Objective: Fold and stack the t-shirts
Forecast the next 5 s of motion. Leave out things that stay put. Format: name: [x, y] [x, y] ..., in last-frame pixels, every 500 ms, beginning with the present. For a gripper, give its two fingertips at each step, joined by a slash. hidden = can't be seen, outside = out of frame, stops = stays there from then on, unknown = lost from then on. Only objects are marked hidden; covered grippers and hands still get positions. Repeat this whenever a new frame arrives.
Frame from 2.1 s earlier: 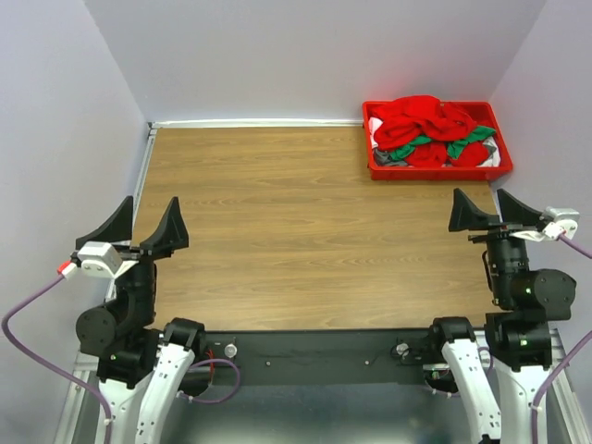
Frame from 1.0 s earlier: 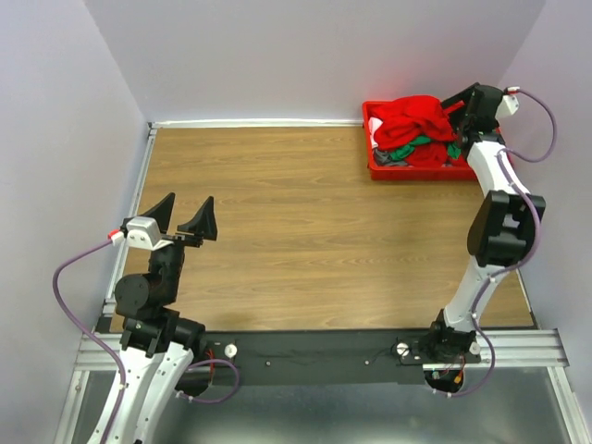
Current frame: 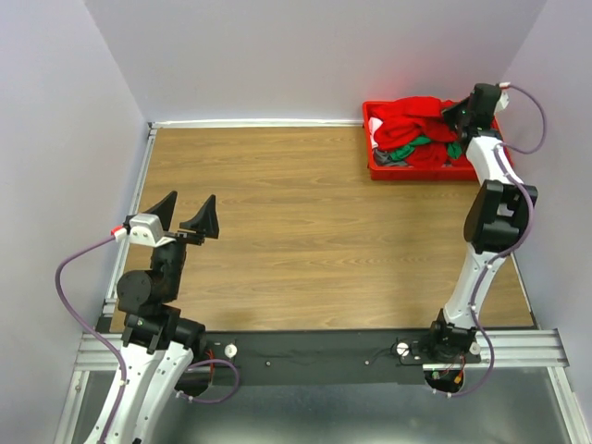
red t-shirt: [423, 120] [434, 124] [443, 167] [387, 214] [314, 251] stops
robot's left gripper: [177, 190]/[212, 193] [175, 191]/[210, 196] [178, 192]/[213, 198] [179, 192]/[214, 198] [184, 192]/[218, 198] [189, 191]/[222, 196] stops
robot's right gripper: [441, 111]/[441, 111] [465, 66]/[465, 66] [500, 29]/[500, 29] [291, 126]/[293, 125] [273, 184]/[293, 180] [358, 253]/[377, 257] [364, 243]/[379, 248] [360, 261]/[375, 266] [361, 261]/[373, 265] stops

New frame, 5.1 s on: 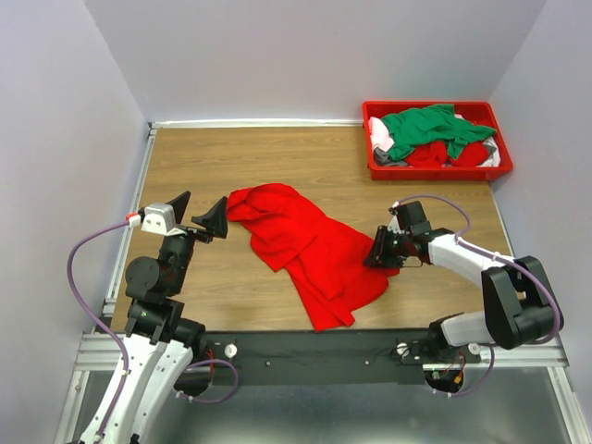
red t-shirt: [314, 251] [314, 251] [314, 250] [318, 239] [324, 221] [323, 228] stops
robot's left gripper: [191, 191]/[224, 195] [191, 191]/[224, 195] [191, 191]/[224, 195] [191, 191]/[224, 195] [202, 191]/[233, 196] [225, 192]/[253, 198] [289, 209]/[315, 217] [308, 229]/[323, 236] [307, 220]/[318, 224] [309, 221]/[319, 224] [311, 224]/[316, 226]
robot's right gripper: [364, 262]/[370, 264] [366, 260]/[367, 261] [365, 262]/[365, 262] [361, 149]/[361, 149] [338, 80]/[338, 80] [333, 152]/[349, 149] [365, 237]/[381, 237] [371, 243]/[387, 244] [373, 246]/[388, 247] stops

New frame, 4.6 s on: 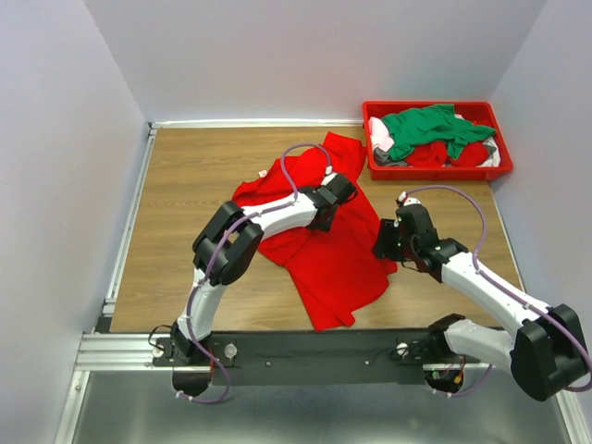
red t-shirt: [322, 227] [322, 227] [322, 227] [322, 227] [322, 227] [322, 227] [322, 227] [326, 220] [333, 210] [333, 201] [331, 201]
robot's left gripper: [309, 222]/[318, 226] [310, 224]/[315, 227] [307, 225]/[310, 226] [303, 220]/[306, 221] [303, 221]/[306, 222] [306, 223]/[310, 224] [307, 226]/[311, 227] [305, 210]/[305, 210] [245, 185]/[245, 185] [204, 193]/[204, 193] [212, 192]/[212, 192]
robot's right gripper: [373, 249]/[389, 250] [373, 248]/[389, 250] [373, 248]/[388, 249] [373, 248]/[388, 250] [373, 249]/[388, 250] [372, 249]/[388, 250] [372, 249]/[387, 250] [371, 255]/[386, 256] [373, 253]/[373, 253] [398, 185]/[407, 188] [391, 246]/[410, 251]

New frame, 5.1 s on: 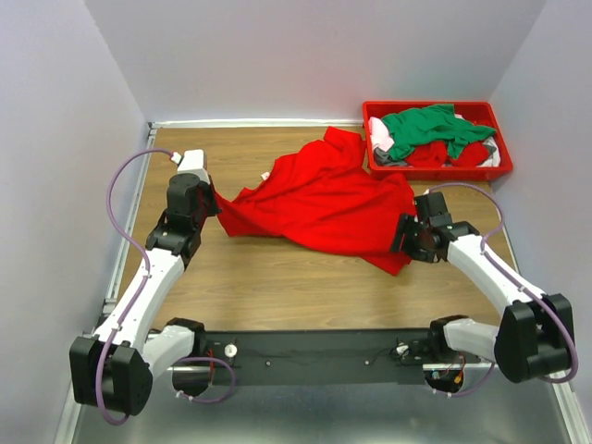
red t-shirt: [331, 202] [331, 202] [331, 202] [330, 203] [327, 213] [320, 221] [323, 216] [327, 212] [327, 211] [327, 211] [324, 207]
robot's left gripper: [212, 192]/[212, 192] [210, 191]/[210, 191] [210, 190]/[210, 190] [203, 190]/[203, 190] [184, 197]/[184, 197] [191, 198]/[191, 198] [197, 200]/[197, 200] [215, 205]/[215, 205] [213, 202]/[213, 202] stops
robot's right gripper: [391, 249]/[411, 256] [391, 254]/[412, 267] [394, 251]/[401, 255] [394, 240]/[394, 240] [383, 283]/[398, 292] [383, 249]/[392, 255] [391, 224]/[399, 229] [388, 228]/[403, 233] [388, 280]/[407, 287] [389, 292]/[406, 301] [388, 294]/[403, 301]

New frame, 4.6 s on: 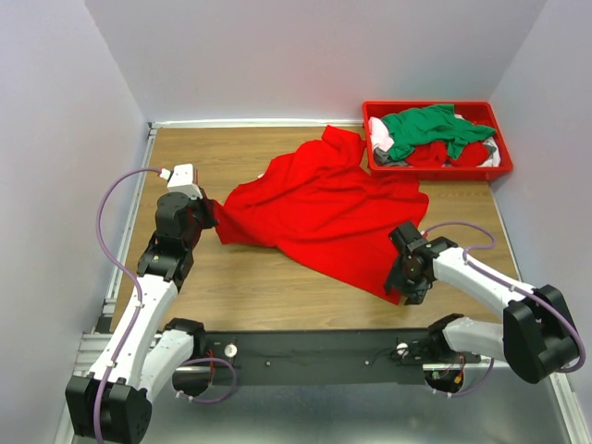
red t-shirt: [327, 211] [324, 206] [320, 202] [291, 141] [214, 183] [256, 242] [292, 262] [298, 266] [305, 270] [306, 273] [306, 276]
robot's left gripper: [211, 200]/[211, 200] [211, 200]/[211, 200] [208, 197]/[208, 197] [110, 64]/[110, 64] outside outside [198, 147]/[198, 147] [221, 147]/[221, 147] [218, 159]/[218, 159] [213, 186]/[213, 186] [212, 210]/[212, 210]
robot's right gripper: [388, 293]/[405, 302] [389, 295]/[399, 300] [386, 270]/[386, 270] [412, 98]/[412, 98] [446, 99]/[446, 99] [443, 115]/[443, 115] [395, 192]/[395, 192] [397, 199]/[397, 199] [399, 186]/[399, 186] [399, 192]/[399, 192] [401, 198]/[401, 198]

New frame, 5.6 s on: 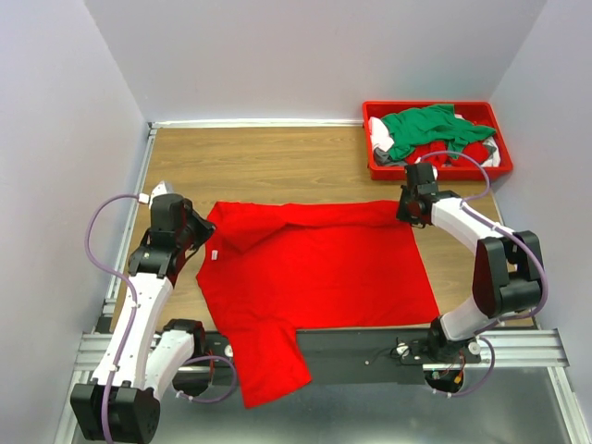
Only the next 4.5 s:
robot's left gripper: [213, 224]/[213, 224] [211, 222]/[211, 222] [220, 246]/[220, 246] [216, 258]/[230, 242] [202, 224]/[220, 211] [206, 215]/[219, 206] [217, 206]/[217, 206] [210, 207]/[210, 207] [207, 203]/[207, 203] [211, 198]/[216, 195]
robot's right gripper: [403, 218]/[403, 218] [406, 218]/[406, 218] [406, 224]/[406, 224] [399, 218]/[417, 222] [397, 198]/[414, 204] [400, 207]/[412, 216] [403, 211]/[413, 220] [397, 210]/[404, 216] [404, 213]/[404, 213] [411, 206]/[416, 210]

